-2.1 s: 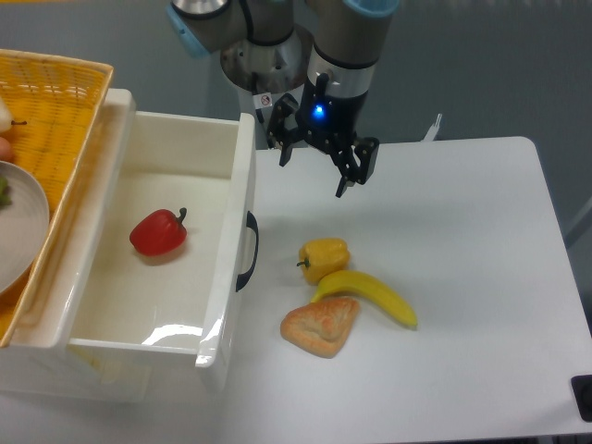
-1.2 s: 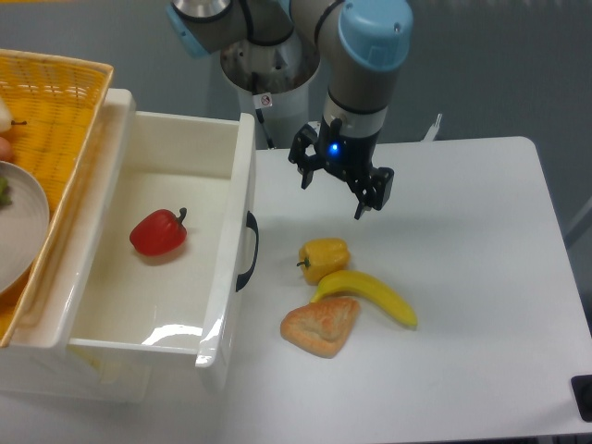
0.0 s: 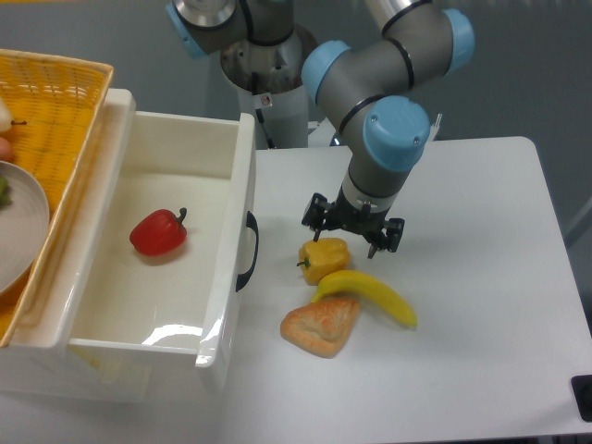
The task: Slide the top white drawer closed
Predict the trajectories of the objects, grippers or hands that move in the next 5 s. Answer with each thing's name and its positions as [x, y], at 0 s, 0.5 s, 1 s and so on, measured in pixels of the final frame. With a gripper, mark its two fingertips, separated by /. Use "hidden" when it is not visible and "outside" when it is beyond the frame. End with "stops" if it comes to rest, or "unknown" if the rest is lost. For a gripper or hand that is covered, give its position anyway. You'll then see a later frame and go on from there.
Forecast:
white drawer with black handle: [163, 246] [163, 246] [163, 246] [163, 246] [163, 246] [162, 246] [158, 246] [150, 247] [138, 249] [131, 247] [126, 247]
red bell pepper: [158, 233] [158, 233] [158, 233] [158, 233] [158, 233] [158, 233] [154, 232] [145, 232] [134, 233] [127, 232] [122, 231]
gripper: [370, 253]/[320, 237] [355, 268]/[304, 258] [340, 274]/[290, 262] [331, 280]/[281, 267] [329, 281]/[279, 268] [323, 283]/[274, 269] [320, 283]/[270, 269] [312, 283]/[262, 268] [299, 283]/[248, 267] [293, 283]/[243, 266] [290, 281]/[239, 264]

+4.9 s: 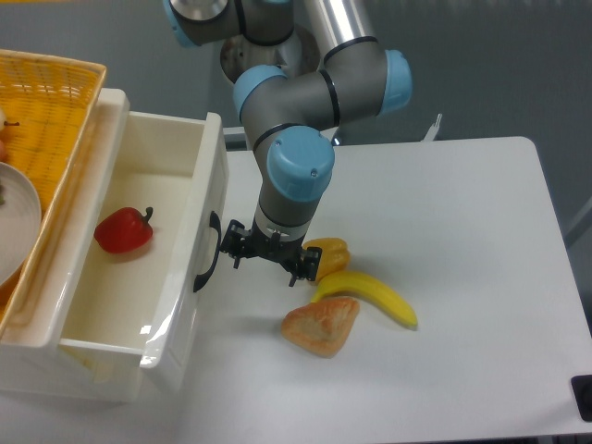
white drawer with black handle: [127, 247] [124, 246] [124, 246] [124, 246] [124, 246] [124, 246] [124, 246] [123, 246] [119, 245] [108, 243] [92, 241]
red bell pepper: [123, 231] [120, 230] [120, 230] [120, 230] [120, 230] [120, 230] [120, 230] [120, 230] [117, 229] [105, 228] [90, 226]
gripper: [290, 281]/[239, 265] [284, 275]/[233, 258] [285, 274]/[232, 257] [314, 280]/[262, 266] [304, 287]/[254, 273] [293, 291]/[243, 276] [285, 292]/[236, 276] [279, 293]/[230, 277] [273, 293]/[224, 276] [266, 292]/[217, 274] [246, 290]/[197, 269]

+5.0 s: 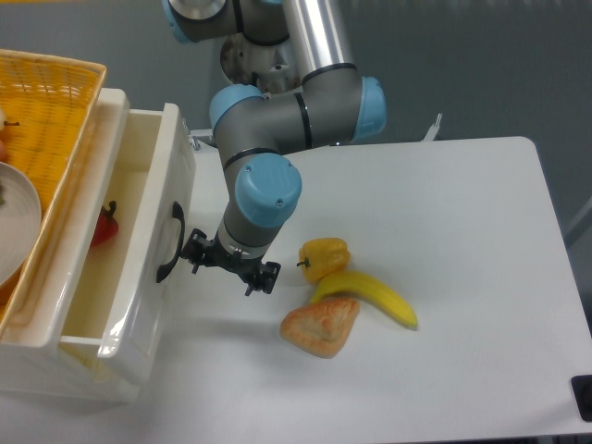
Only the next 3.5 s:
white drawer with black handle: [92, 241] [81, 239] [73, 239] [68, 238] [64, 238] [59, 238] stops
gripper: [246, 290]/[197, 269] [235, 289]/[186, 267] [227, 289]/[179, 267] [220, 290]/[172, 266] [217, 290]/[170, 266] [213, 289]/[165, 265] [212, 290]/[165, 265] [249, 303]/[203, 275]

